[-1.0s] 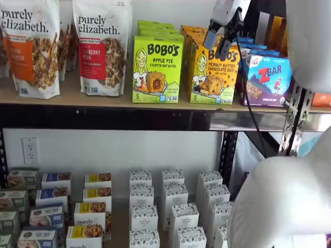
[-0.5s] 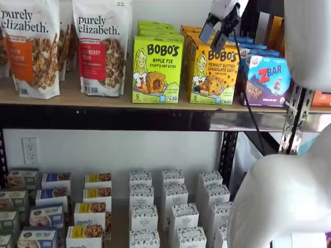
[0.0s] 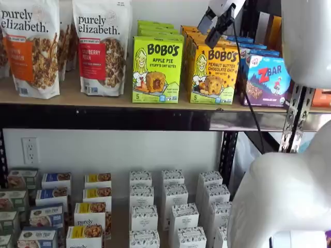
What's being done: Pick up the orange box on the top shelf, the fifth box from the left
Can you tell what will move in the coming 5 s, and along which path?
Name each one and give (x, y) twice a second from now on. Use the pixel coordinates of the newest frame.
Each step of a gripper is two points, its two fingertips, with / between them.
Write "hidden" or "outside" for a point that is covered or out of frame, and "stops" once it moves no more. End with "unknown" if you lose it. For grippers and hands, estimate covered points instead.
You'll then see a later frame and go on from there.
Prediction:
robot gripper: (202, 32)/(209, 46) (206, 34)/(213, 50) (212, 42)/(219, 60) (215, 46)/(222, 66) (217, 50)/(225, 69) (218, 51)/(226, 70) (219, 52)/(226, 71) (219, 53)/(225, 72) (220, 55)/(225, 73) stops

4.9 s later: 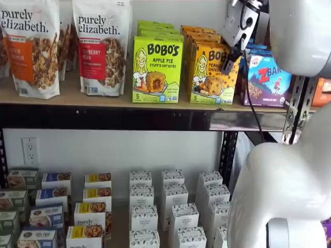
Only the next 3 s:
orange Bobo's peanut butter chocolate chip box: (214, 73) (214, 73) (214, 73) (216, 73) (221, 73) (228, 79) (231, 86)
robot gripper: (220, 56)/(224, 73) (221, 60)/(223, 72) (221, 61)/(223, 71) (223, 61)/(224, 70) (228, 61)/(230, 70) (235, 67)/(237, 77) (239, 73)/(241, 84)

